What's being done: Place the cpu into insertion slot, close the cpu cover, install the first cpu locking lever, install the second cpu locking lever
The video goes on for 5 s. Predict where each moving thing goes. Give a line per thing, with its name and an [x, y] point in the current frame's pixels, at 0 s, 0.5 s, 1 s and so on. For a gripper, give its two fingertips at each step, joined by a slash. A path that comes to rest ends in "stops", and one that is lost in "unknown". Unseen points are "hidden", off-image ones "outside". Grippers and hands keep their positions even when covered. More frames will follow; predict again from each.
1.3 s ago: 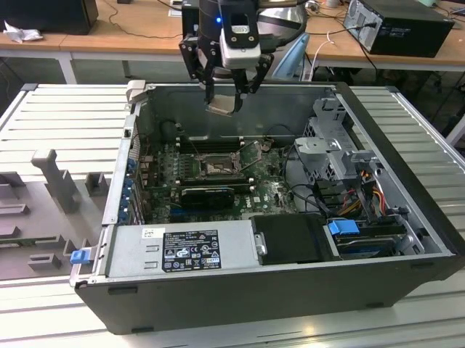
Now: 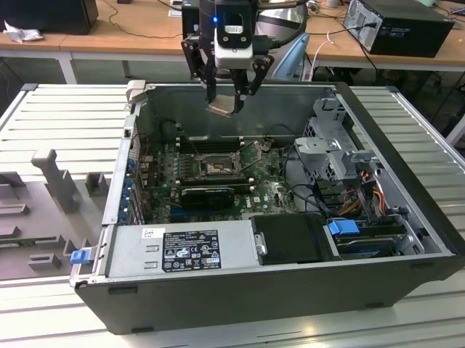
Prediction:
gripper: [236, 110]/[213, 103] [236, 111]/[214, 102] [236, 111]/[215, 102] [237, 112]/[215, 102] [237, 112]/[216, 103] [237, 113]/[217, 103] [237, 114]/[218, 103] [237, 115]/[219, 103] [236, 116]/[221, 103] [235, 118]/[222, 105] [234, 121]/[222, 106]

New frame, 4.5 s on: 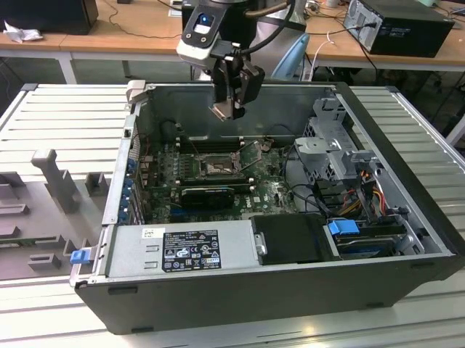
silver square CPU chip: [227, 110] [227, 112] [228, 113] [228, 114] [228, 115] [229, 115] [229, 115] [230, 116] [230, 118] [229, 120] [229, 124]
gripper: [235, 118]/[222, 105] [234, 121]/[222, 106] [234, 122]/[223, 107] [234, 123]/[224, 108] [234, 124]/[224, 109] [233, 124]/[225, 109] [233, 125]/[226, 109] [232, 125]/[226, 110] [232, 127]/[227, 111] [231, 131]/[227, 115] [230, 134]/[227, 119]

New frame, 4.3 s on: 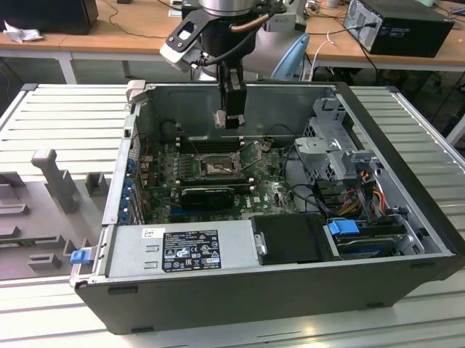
silver square CPU chip: [230, 119] [229, 122] [229, 126] [229, 129] [228, 133] [228, 134] [228, 136] [228, 138] [227, 139] stops
gripper: [231, 129]/[228, 113] [230, 133]/[227, 118] [229, 137]/[226, 121] [229, 139]/[226, 124] [229, 142]/[226, 126] [229, 146]/[226, 130] [229, 147]/[226, 131] [228, 148]/[226, 132] [228, 149]/[226, 133] stops

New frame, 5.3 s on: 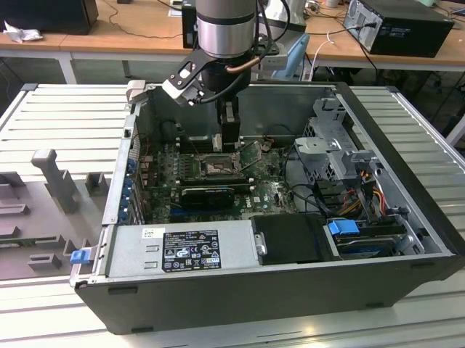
silver square CPU chip: [227, 143] [226, 145] [226, 147] [226, 149] [226, 151] [226, 152] stops
gripper: [228, 152]/[226, 136] [228, 155]/[226, 140] [228, 157]/[226, 142] [228, 159]/[225, 144] [227, 161]/[225, 146] [227, 162]/[225, 147] [227, 164]/[224, 148] stops

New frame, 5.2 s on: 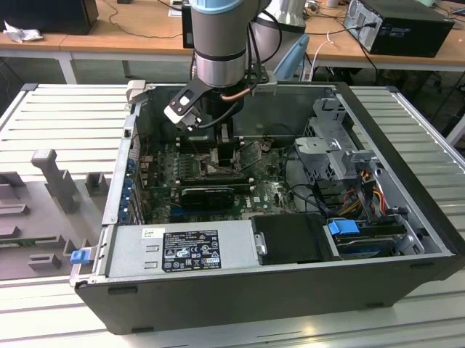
silver square CPU chip: [223, 156] [222, 158] [220, 160] [219, 162] stops
gripper: [224, 166]/[222, 151] [223, 168]/[221, 153] [220, 170]/[219, 155] [219, 172]/[218, 157] stops

